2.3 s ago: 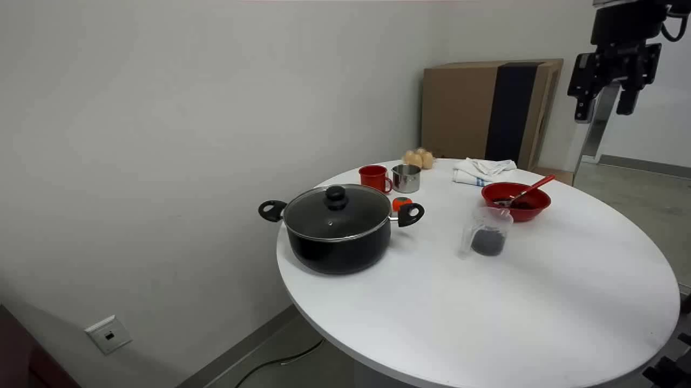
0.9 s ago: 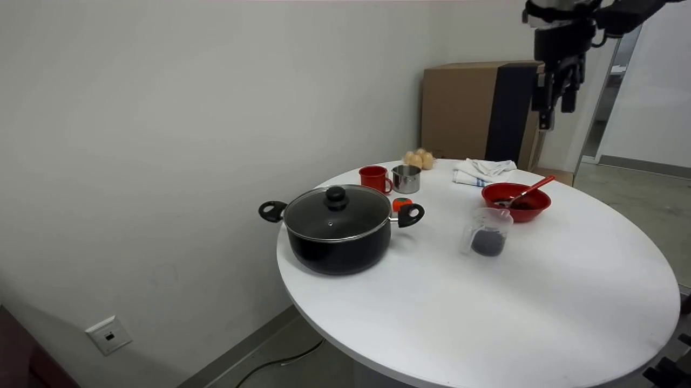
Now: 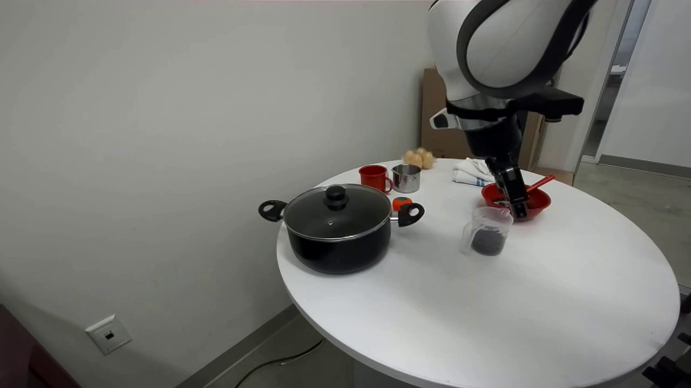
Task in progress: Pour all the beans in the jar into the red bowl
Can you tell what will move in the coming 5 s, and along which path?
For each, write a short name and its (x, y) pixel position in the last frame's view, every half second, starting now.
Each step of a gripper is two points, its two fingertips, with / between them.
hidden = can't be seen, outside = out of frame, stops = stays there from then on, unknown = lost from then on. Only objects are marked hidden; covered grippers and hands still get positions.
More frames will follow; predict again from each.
clear plastic measuring cup: (489, 232) (489, 232) (489, 232) (489, 232) (489, 232) (489, 232) (491, 232) (499, 231) (527, 207) (516, 173) (509, 147)
dark beans: (488, 241) (488, 241) (488, 241) (488, 241) (488, 241) (488, 241) (489, 241) (497, 241) (525, 218) (515, 183) (507, 158)
gripper: (505, 192)/(520, 217) (502, 197)/(536, 220) (467, 185)/(506, 200) (443, 194)/(482, 204) (456, 210)/(493, 224) (458, 218)/(496, 232) (466, 229)/(491, 238) (479, 232)/(490, 236) (508, 209)/(518, 213) (503, 168)/(513, 170) (483, 144)/(493, 144)

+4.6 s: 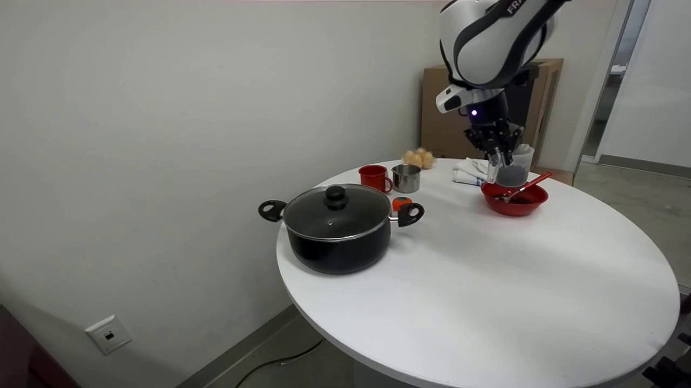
clear plastic measuring cup: (513, 166) (508, 143) (521, 136) (507, 136) (501, 144) (496, 153) (500, 161) (516, 160) (512, 153) (508, 151) (512, 142)
dark beans: (512, 176) (506, 153) (518, 148) (504, 147) (498, 154) (492, 164) (495, 172) (509, 171) (505, 164) (500, 161) (507, 152)
gripper: (496, 164)/(507, 165) (485, 137)/(495, 137) (511, 127)/(520, 125) (493, 128)/(502, 127) (496, 133)/(506, 132) (486, 143)/(497, 142) (494, 148)/(507, 148) (519, 146)/(531, 147) (513, 139)/(524, 141) (510, 138)/(520, 140) (516, 128)/(525, 130)

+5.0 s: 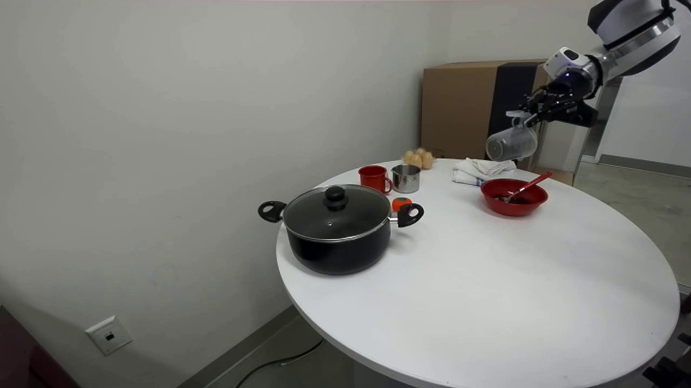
clear plastic measuring cup: (512, 142) (504, 136) (497, 129) (495, 123) (496, 120) (496, 116) (496, 111) (497, 106) (495, 102) (495, 100) (507, 118)
dark beans: (507, 152) (502, 147) (497, 141) (502, 162) (505, 182) (507, 196) stops
gripper: (516, 128)/(525, 130) (508, 121)/(517, 123) (503, 115)/(512, 117) (501, 109)/(510, 110) (502, 105)/(511, 106) (502, 103)/(510, 103) (501, 99)/(510, 98) (503, 93)/(512, 92) (503, 88)/(511, 88) (502, 86)/(511, 85) (506, 95)/(515, 94)

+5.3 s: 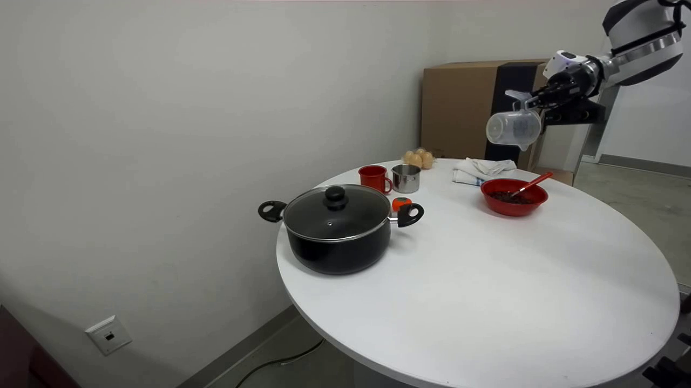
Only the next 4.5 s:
clear plastic measuring cup: (514, 127) (491, 126) (469, 128) (458, 149) (462, 171) (470, 181) (472, 182) (474, 188) (476, 204) (483, 212)
gripper: (516, 113)/(525, 111) (490, 114)/(500, 113) (460, 112)/(470, 109) (444, 140)/(454, 137) (450, 167)/(459, 165) (459, 180)/(468, 180) (457, 176)/(466, 176) (465, 190)/(475, 190) (468, 205)/(479, 204) (469, 215)/(493, 209)

